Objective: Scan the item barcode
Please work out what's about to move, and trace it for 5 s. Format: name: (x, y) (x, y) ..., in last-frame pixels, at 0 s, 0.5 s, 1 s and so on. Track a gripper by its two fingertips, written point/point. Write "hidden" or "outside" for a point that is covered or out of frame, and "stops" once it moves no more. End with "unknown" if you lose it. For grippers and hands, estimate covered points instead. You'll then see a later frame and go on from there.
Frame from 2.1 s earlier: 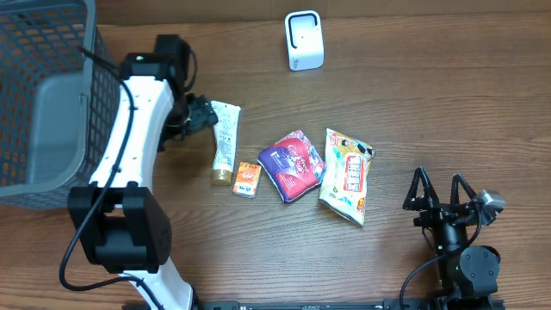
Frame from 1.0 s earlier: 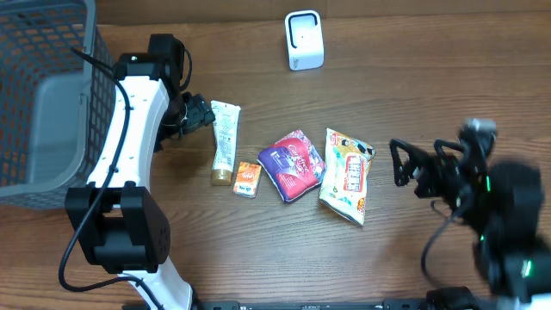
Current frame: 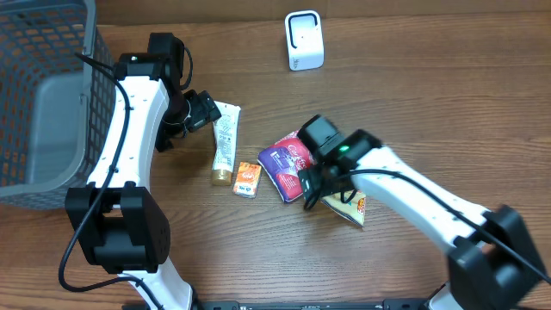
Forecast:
yellow snack bag: (347, 176) (350, 177) (338, 167) (339, 152) (371, 135) (423, 153) (434, 153) stops
pink and purple Carefree pack: (293, 166) (293, 166) (293, 166) (293, 166) (293, 166) (293, 166) (293, 166) (293, 166) (279, 172) (261, 180) (251, 184)
small orange packet: (247, 179) (247, 179) (247, 179) (247, 179) (247, 179) (247, 179) (247, 179) (247, 179) (235, 186) (220, 195) (211, 200)
robot's left gripper: (175, 146)/(212, 124) (175, 145)/(212, 122) (175, 145)/(212, 122) (175, 145)/(212, 122) (175, 145)/(212, 122) (175, 145)/(212, 122) (201, 134)/(214, 125) (243, 133)/(244, 133) (243, 134)/(243, 134) (254, 134)/(260, 132) (268, 136)/(282, 134)
robot's right gripper: (311, 190)/(351, 178) (327, 204)/(351, 191) (340, 178)/(340, 178) (327, 136)/(328, 136) (372, 137)/(372, 138) (414, 139)/(422, 143) (372, 123)/(393, 128) (331, 144)/(332, 144) (277, 170)/(278, 170) (388, 120)/(428, 134) (448, 137)/(480, 164)

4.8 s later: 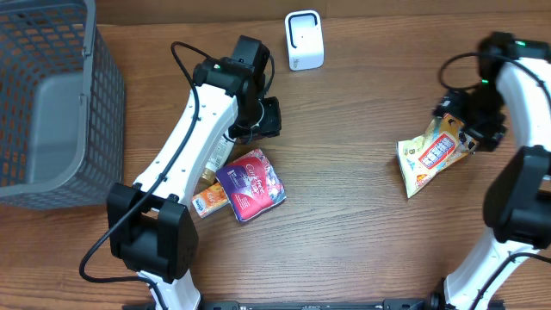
yellow snack bag: (434, 152) (425, 149) (417, 152) (404, 172) (370, 190) (334, 180) (337, 179) (340, 176) (330, 163) (311, 148) (293, 139)
robot's left gripper: (264, 136)/(274, 134) (267, 135)/(282, 133) (267, 135)/(282, 133) (270, 133)/(281, 131) (270, 134)/(281, 132) (269, 134)/(281, 132) (282, 143)/(310, 139) (297, 159)/(328, 151) (316, 158)/(316, 158) (263, 127)/(263, 127) (243, 121)/(243, 121)
robot's right gripper: (437, 127)/(474, 149) (427, 135)/(448, 159) (430, 151)/(430, 152) (414, 151)/(417, 152) (377, 167)/(385, 168) (336, 149)/(366, 153) (382, 129)/(423, 142) (388, 131)/(429, 143) (385, 144)/(425, 156) (356, 136)/(388, 139) (288, 136)/(319, 112)

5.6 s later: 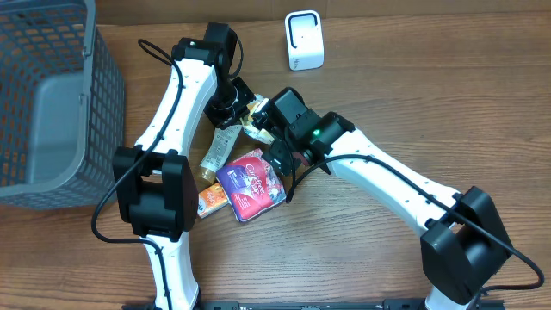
yellow snack bag: (271, 127) (275, 127) (280, 122) (299, 112) (317, 103) (309, 130) (334, 146) (341, 152) (340, 156) stops
robot's left gripper: (243, 122)/(243, 122) (247, 128)/(247, 127) (250, 128)/(250, 128) (249, 116)/(249, 116) (212, 103)/(251, 82) (199, 101)/(238, 82) stops
robot's right gripper: (276, 156)/(299, 124) (285, 153)/(309, 123) (306, 135)/(308, 133) (310, 134)/(310, 134) (339, 128)/(339, 128) (326, 159)/(326, 159) (344, 166)/(370, 176) (373, 115)/(381, 117) (337, 130)/(340, 131) (340, 130)/(346, 132) (322, 126)/(326, 127)

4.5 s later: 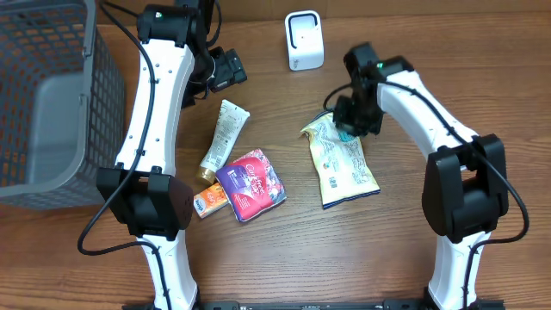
yellow snack bag: (340, 159) (340, 160) (348, 170) (348, 170) (344, 165) (340, 161) (340, 161) (339, 159) (338, 154) (329, 148) (323, 145)
robot's left gripper: (197, 103)/(237, 84) (197, 103)/(237, 84) (197, 105)/(237, 85) (197, 105)/(237, 86) (196, 106)/(237, 87) (196, 107)/(237, 88) (196, 107)/(237, 88) (196, 107)/(237, 88) (231, 101)/(246, 96) (271, 115)/(273, 114) (277, 114)/(277, 114)
robot's right gripper: (340, 130)/(346, 132) (322, 126)/(326, 127) (331, 137)/(331, 137) (326, 123)/(328, 123) (308, 137)/(308, 137) (316, 112)/(317, 112) (338, 143)/(340, 143) (329, 155)/(329, 155) (345, 137)/(350, 138) (350, 165)/(350, 165) (335, 154)/(335, 154)

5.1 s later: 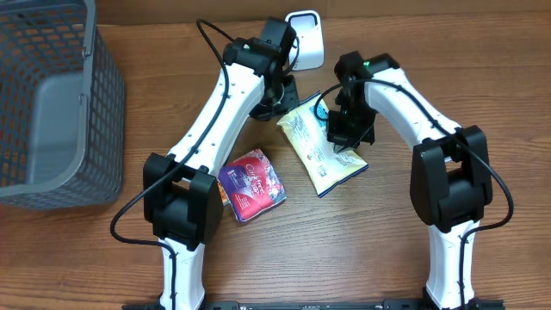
yellow snack bag: (323, 145) (324, 145) (327, 146) (327, 148) (324, 150) (316, 156) (316, 156) (318, 158) (321, 160) stops
robot's left gripper: (281, 111)/(282, 111) (302, 124)/(302, 124) (294, 138)/(294, 138) (299, 110)/(299, 109) (310, 132)/(310, 132) (265, 127)/(265, 127) (285, 124)/(285, 124) (267, 146)/(267, 146) (235, 110)/(239, 109) (219, 115)/(257, 101) (218, 116)/(257, 102)
robot's right gripper: (336, 151)/(337, 151) (339, 155)/(340, 155) (343, 165)/(343, 165) (350, 164)/(350, 164) (348, 160)/(348, 160) (358, 162)/(358, 162) (340, 152)/(341, 152) (335, 167)/(335, 167) (354, 150)/(368, 152) (327, 137)/(359, 134) (319, 153)/(333, 151)

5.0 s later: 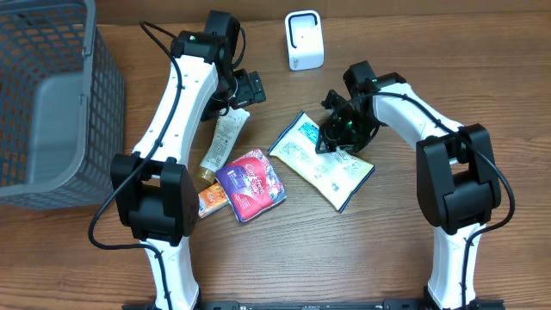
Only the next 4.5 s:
yellow snack bag: (322, 161) (328, 162) (339, 162) (350, 162) (334, 174) (365, 166) (375, 163) (375, 163) (363, 160) (412, 159)
robot's left gripper: (218, 116)/(257, 102) (218, 116)/(257, 102) (218, 116)/(257, 102) (218, 116)/(257, 102) (218, 116)/(257, 102) (218, 116)/(257, 102) (221, 117)/(260, 103) (234, 118)/(273, 105) stops
robot's right gripper: (319, 153)/(333, 151) (338, 148)/(338, 148) (384, 124)/(384, 124) (345, 134)/(345, 134) (332, 146)/(332, 146) (391, 127)/(391, 127) (365, 132)/(407, 136) (378, 154)/(413, 169) (367, 153)/(368, 153) (427, 138)/(427, 138)

